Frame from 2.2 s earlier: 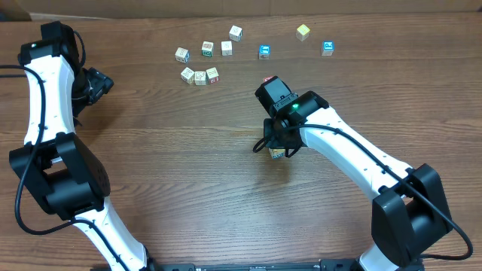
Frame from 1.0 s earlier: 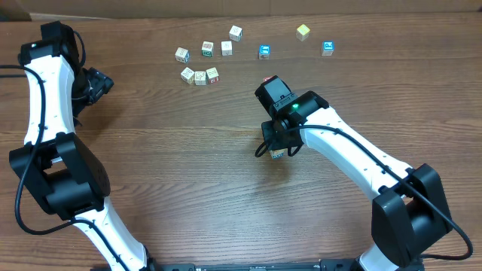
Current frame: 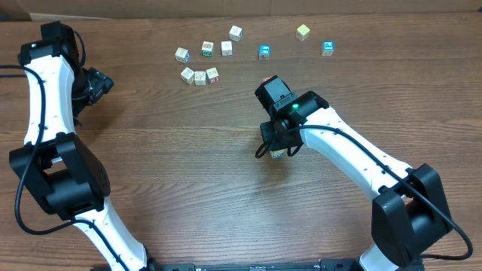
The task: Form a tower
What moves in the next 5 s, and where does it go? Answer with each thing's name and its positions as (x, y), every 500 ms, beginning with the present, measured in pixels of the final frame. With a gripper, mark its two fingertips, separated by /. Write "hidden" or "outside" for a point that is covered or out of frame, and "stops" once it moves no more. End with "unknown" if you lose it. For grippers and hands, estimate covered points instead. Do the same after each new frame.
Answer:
robot's right gripper: (275, 141)/(281, 140) (276, 142)/(282, 140) (271, 143)/(287, 139) (275, 143)/(285, 141) (276, 143)/(284, 141) (275, 143)/(284, 140) (274, 144)/(285, 140) (263, 148)/(291, 137) (263, 152)/(289, 141) (267, 153)/(284, 146) (270, 151)/(280, 146)

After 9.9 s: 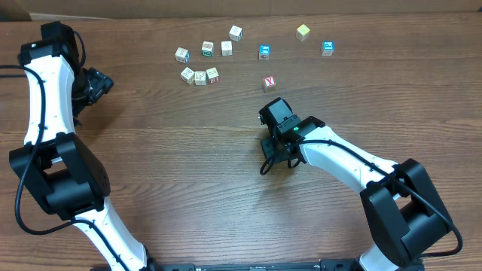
robot's right gripper: (271, 152)/(279, 149) (271, 151)/(279, 149) (263, 153)/(287, 148) (257, 130)/(288, 123) (288, 134)/(288, 134) (295, 164)/(295, 164) (299, 150)/(299, 150) (282, 167)/(282, 167) (277, 162)/(277, 162) (276, 159)/(276, 159) (275, 157)/(275, 157)

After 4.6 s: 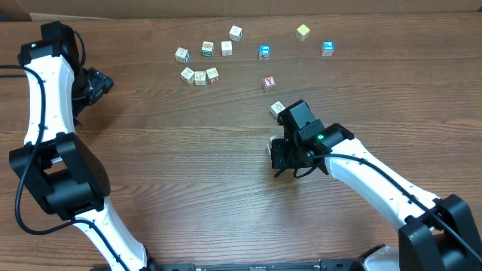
robot's right gripper: (276, 159)/(276, 159) (275, 156)/(275, 156) (276, 159)/(276, 159) (278, 156)/(278, 156) (277, 154)/(277, 154) (277, 154)/(278, 154) (279, 154)/(279, 154) (294, 117)/(305, 117) (277, 104)/(313, 96) (268, 109)/(293, 100) (279, 112)/(286, 110)

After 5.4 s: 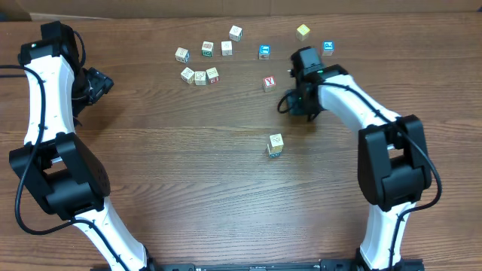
robot's right gripper: (298, 109)/(305, 108) (309, 108)/(326, 108) (311, 104)/(323, 104) (315, 102)/(324, 101) (320, 106)/(326, 105) (317, 81)/(324, 80) (280, 127)/(287, 126) (272, 133)/(279, 131) stops

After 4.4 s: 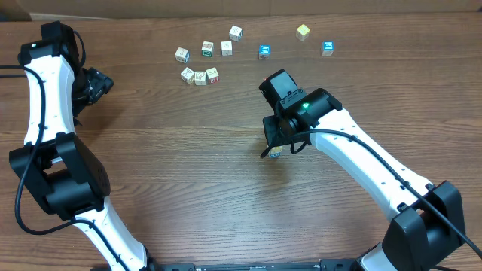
robot's right gripper: (276, 135)/(283, 134) (276, 135)/(283, 134) (276, 136)/(282, 134) (272, 137)/(287, 134) (274, 135)/(282, 133) (274, 135)/(282, 133) (273, 136)/(283, 133) (272, 136)/(283, 133) (263, 136)/(295, 128) (281, 101)/(322, 97) (378, 105)/(379, 105)

